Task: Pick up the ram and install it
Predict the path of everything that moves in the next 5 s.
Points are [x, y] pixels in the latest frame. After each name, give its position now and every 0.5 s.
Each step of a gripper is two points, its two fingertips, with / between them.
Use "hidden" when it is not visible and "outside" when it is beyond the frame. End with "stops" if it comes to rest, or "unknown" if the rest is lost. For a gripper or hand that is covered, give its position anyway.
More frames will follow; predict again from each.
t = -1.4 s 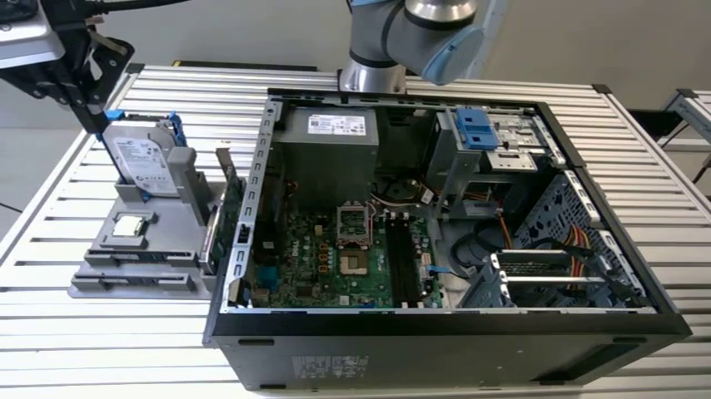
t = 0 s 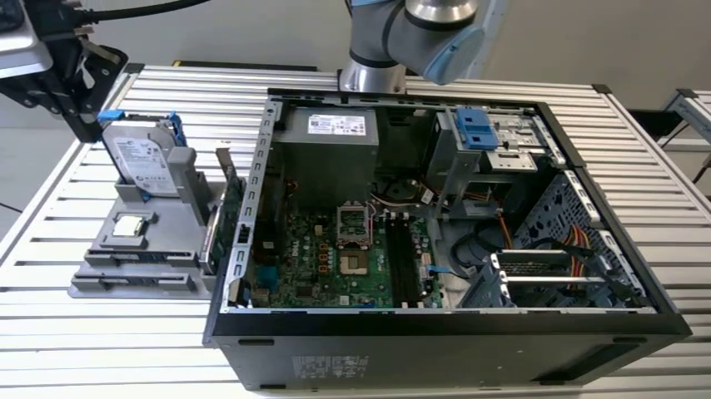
gripper: [93, 137]/[93, 137] [91, 140]/[91, 140] [89, 143]/[89, 143] [87, 145]/[87, 145] [84, 148]/[84, 148] [81, 151]/[81, 151] [79, 154]/[79, 154] [76, 157]/[76, 157] stops

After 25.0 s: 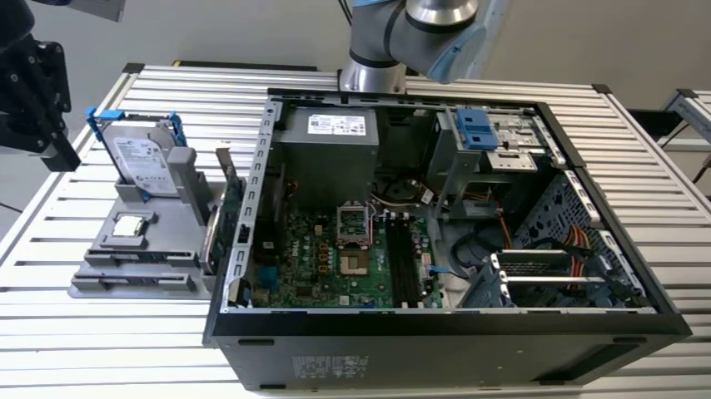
gripper: [67, 167]/[67, 167] [67, 167]/[67, 167] [70, 152]/[56, 177] [76, 127]/[39, 192] [76, 127]/[40, 192] [76, 127]/[40, 192] [77, 124]/[42, 190] [79, 123]/[46, 189] [82, 123]/[47, 190] [84, 126]/[48, 192] [85, 128]/[50, 194]

